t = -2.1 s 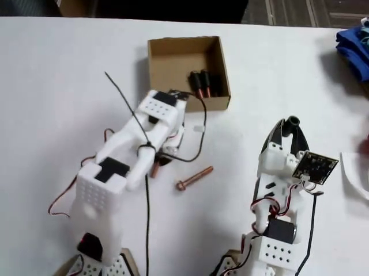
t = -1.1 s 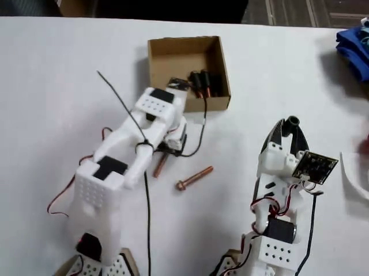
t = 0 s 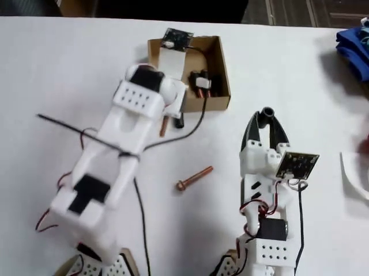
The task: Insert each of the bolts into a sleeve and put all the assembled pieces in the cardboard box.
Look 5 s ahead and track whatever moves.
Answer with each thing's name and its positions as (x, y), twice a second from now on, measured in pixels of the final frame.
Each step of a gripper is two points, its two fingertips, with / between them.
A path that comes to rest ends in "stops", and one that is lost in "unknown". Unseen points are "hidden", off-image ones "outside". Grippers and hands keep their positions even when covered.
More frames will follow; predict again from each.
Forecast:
copper bolt: (167, 117) (183, 85) (181, 60) (210, 69) (222, 78) (227, 78) (228, 84) (228, 90) (227, 94) (227, 99) hidden
black sleeve: (265, 116) (256, 108) (236, 108) (228, 109) hidden hidden hidden hidden hidden hidden hidden
left gripper: (165, 106)/(173, 108) (178, 82)/(187, 85) (175, 57)/(187, 60) (204, 66)/(216, 71) (216, 76)/(228, 81) (221, 76)/(233, 82) (222, 82)/(234, 87) (222, 88)/(233, 93) (221, 92)/(235, 98) (222, 90)/(247, 100) (213, 76)/(242, 87)
right gripper: (258, 113)/(273, 116) (249, 105)/(264, 108) (229, 106)/(243, 106) (222, 108)/(235, 107) (220, 107)/(233, 106) (220, 107)/(234, 105) (220, 107)/(234, 105) (221, 106)/(235, 104) (222, 105)/(235, 104) (222, 106)/(235, 104) (220, 100)/(233, 98)

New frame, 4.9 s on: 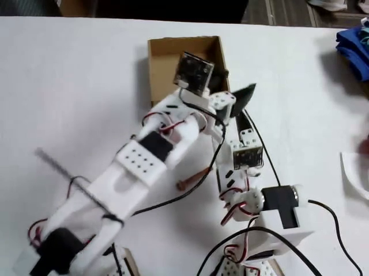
copper bolt: hidden (214, 57) (201, 70) (194, 65) hidden hidden hidden hidden hidden hidden hidden
black sleeve: hidden (213, 64) (200, 75) (194, 66) hidden hidden hidden hidden hidden hidden hidden
left gripper: (227, 72)/(255, 84) (156, 92)/(189, 101) (119, 109)/(149, 114) (116, 107)/(141, 106) stops
right gripper: (222, 106)/(235, 104) (212, 75)/(225, 72) (194, 73)/(206, 71) (187, 69)/(199, 66) (183, 72)/(195, 69) (182, 78)/(193, 76) (182, 82)/(193, 79) (179, 82)/(193, 80) (178, 81)/(195, 78) (184, 85)/(200, 82) (179, 99)/(195, 96)

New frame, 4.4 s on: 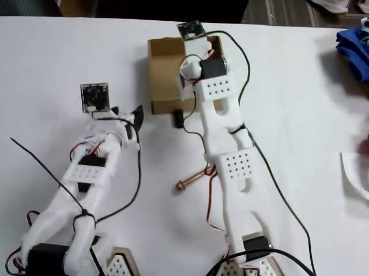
black sleeve: (179, 118) (179, 118) (179, 118) (179, 119) (179, 119) (179, 119) (180, 119) (180, 119) hidden hidden (238, 108)
left gripper: (116, 107)/(141, 106) (116, 107)/(141, 106) (116, 107)/(141, 106) (116, 107)/(141, 106) (116, 107)/(141, 106) (116, 107)/(141, 106) (116, 107)/(141, 106) (116, 107)/(141, 106) (117, 109)/(141, 108) (124, 121)/(148, 120) (142, 130)/(170, 135)
right gripper: (185, 82)/(201, 79) (180, 96)/(196, 93) (176, 110)/(191, 108) (172, 121)/(187, 120) (173, 121)/(187, 120) (174, 121)/(187, 120) (175, 121)/(187, 120) (177, 120)/(188, 118) (187, 115)/(198, 113) (206, 112)/(219, 110) (231, 107)/(245, 109)

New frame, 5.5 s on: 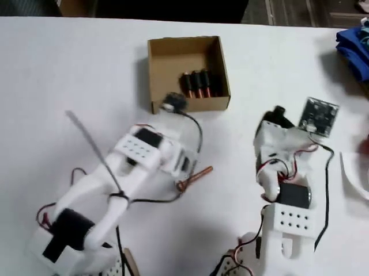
copper bolt: (194, 178) (194, 178) (195, 180) (191, 178) (166, 163) (140, 150) (144, 162) (145, 159) (146, 157) (145, 160) (144, 162)
black sleeve: (277, 114) (288, 120) (288, 125) (287, 127) (287, 127) (287, 126) stops
left gripper: (165, 155)/(187, 166) (180, 169)/(196, 183) (188, 174)/(199, 185) (188, 173)/(195, 181) (164, 161)/(171, 166) (136, 149)/(145, 153) (136, 153)/(141, 160) (135, 154)/(137, 162) (132, 150)/(138, 157) (123, 145)/(158, 147) (116, 152)/(167, 134)
right gripper: (270, 112)/(284, 117) (280, 118)/(294, 123) (280, 122)/(294, 127) (278, 125)/(292, 130) (278, 125)/(292, 130) (279, 123)/(293, 129) stops

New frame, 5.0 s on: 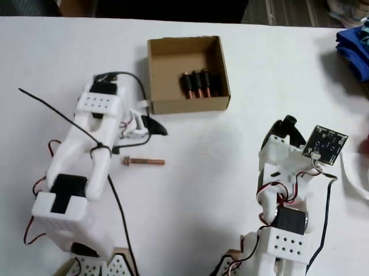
left gripper: (116, 152)/(167, 134) (118, 178)/(162, 147) (121, 178)/(149, 165) (132, 177)/(160, 165) (132, 176)/(161, 169) (133, 175)/(161, 172) (136, 173)/(164, 169) (137, 167)/(165, 159) (136, 165)/(163, 156) (137, 164)/(160, 158) (138, 161)/(156, 160)

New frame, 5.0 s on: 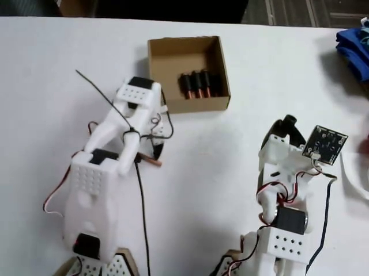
copper bolt: (143, 157) (137, 162) (137, 161) (140, 160) (141, 151) (141, 147) (140, 147) (141, 147) (141, 147) (142, 124) (155, 111)
black sleeve: (288, 124) (288, 124) (289, 122) (292, 116) (273, 123) (252, 132) (250, 133) (250, 133) (250, 133) (241, 132) (228, 124)
left gripper: (138, 161)/(156, 160) (130, 163)/(144, 167) (130, 159)/(143, 163) (133, 158)/(144, 161) (135, 149)/(145, 152) (135, 145)/(145, 147) (134, 145)/(145, 147) (135, 144)/(144, 147) (135, 144)/(144, 147) (137, 119)/(145, 121) (149, 103)/(158, 105)
right gripper: (280, 121)/(294, 126) (280, 121)/(294, 126) (281, 120)/(294, 125) (284, 112)/(298, 118) (265, 120)/(279, 125) (245, 131)/(259, 135) (243, 131)/(257, 135) (243, 131)/(257, 135) (243, 131)/(257, 135) (234, 131)/(247, 133) (220, 124)/(235, 125)

